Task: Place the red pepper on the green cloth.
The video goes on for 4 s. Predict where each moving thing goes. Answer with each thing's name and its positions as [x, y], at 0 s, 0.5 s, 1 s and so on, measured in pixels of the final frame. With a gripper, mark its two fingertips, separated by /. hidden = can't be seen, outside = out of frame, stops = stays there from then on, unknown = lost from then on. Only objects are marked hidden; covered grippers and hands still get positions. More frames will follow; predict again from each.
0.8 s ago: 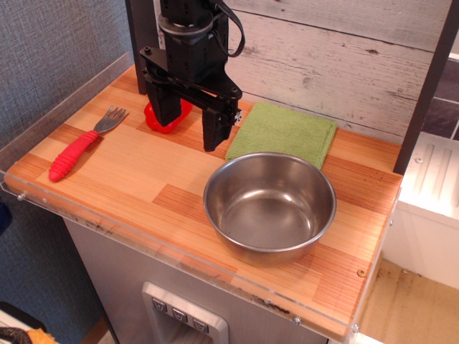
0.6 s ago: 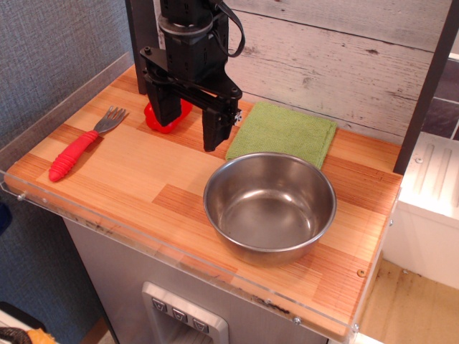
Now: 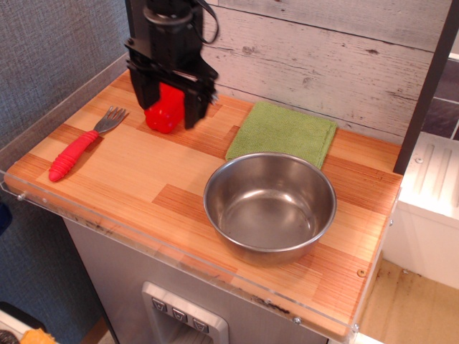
red pepper: [169, 107] [169, 107] [172, 108] [179, 103] [252, 84] [275, 109] [283, 122] [289, 130] [290, 131]
black robot gripper: [148, 107]/[191, 127] [138, 101]/[179, 116] [146, 113]/[181, 125] [156, 115]/[189, 127] [226, 97]/[263, 112] [248, 121]/[285, 136] [256, 134]/[293, 149] [256, 145]/[299, 160] [219, 111]/[265, 129]

